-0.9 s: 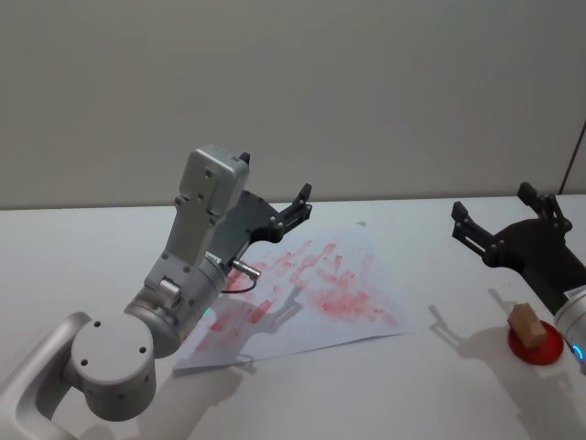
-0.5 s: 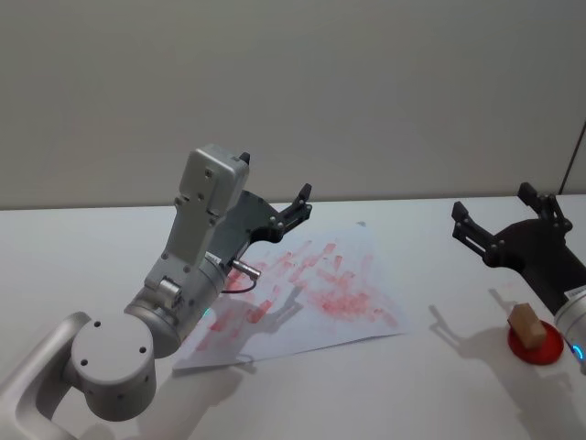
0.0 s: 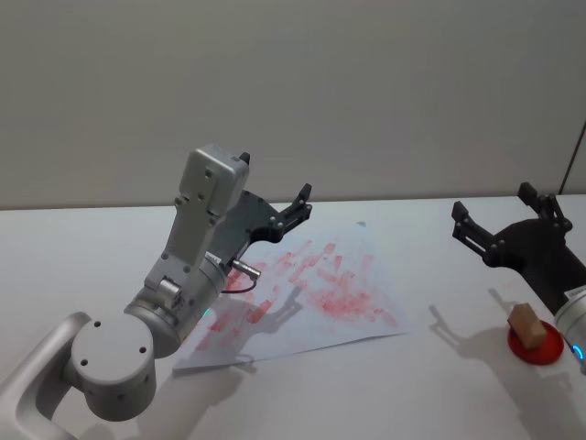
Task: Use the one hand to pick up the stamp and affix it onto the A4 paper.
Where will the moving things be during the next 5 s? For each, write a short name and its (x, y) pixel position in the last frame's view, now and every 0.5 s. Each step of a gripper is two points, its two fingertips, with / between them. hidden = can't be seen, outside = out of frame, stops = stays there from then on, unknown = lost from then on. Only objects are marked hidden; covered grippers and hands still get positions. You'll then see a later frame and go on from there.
wooden stamp: (526, 326) (526, 326) (526, 326) (526, 326) (526, 326) (526, 326) (523, 326) (521, 317) (496, 286) (441, 272) (388, 273)
robot's right gripper: (457, 210)/(519, 191) (495, 248)/(559, 231) (542, 317)/outside (539, 332)/outside (516, 333)/(576, 318) (496, 330)/(548, 314) (501, 324)/(527, 316) (508, 321)/(521, 317) (487, 281)/(500, 276) (426, 259)/(437, 252) (368, 282)/(377, 275)

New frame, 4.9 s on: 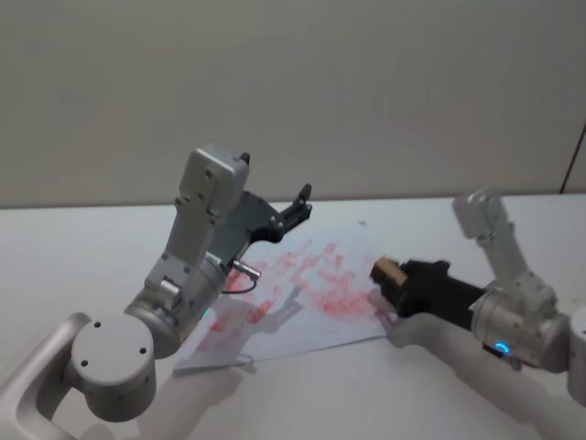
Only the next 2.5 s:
wooden stamp: (389, 276) (384, 262) (379, 247) (391, 234) (470, 239) (534, 288)
white paper with red marks: (289, 295) (283, 295) (278, 294) (273, 293) stops
robot's right gripper: (376, 275)/(385, 268) (346, 297)/(354, 290) (339, 283)/(347, 276) (372, 227)/(382, 220) (456, 233)/(468, 228) (526, 298)/(539, 294)

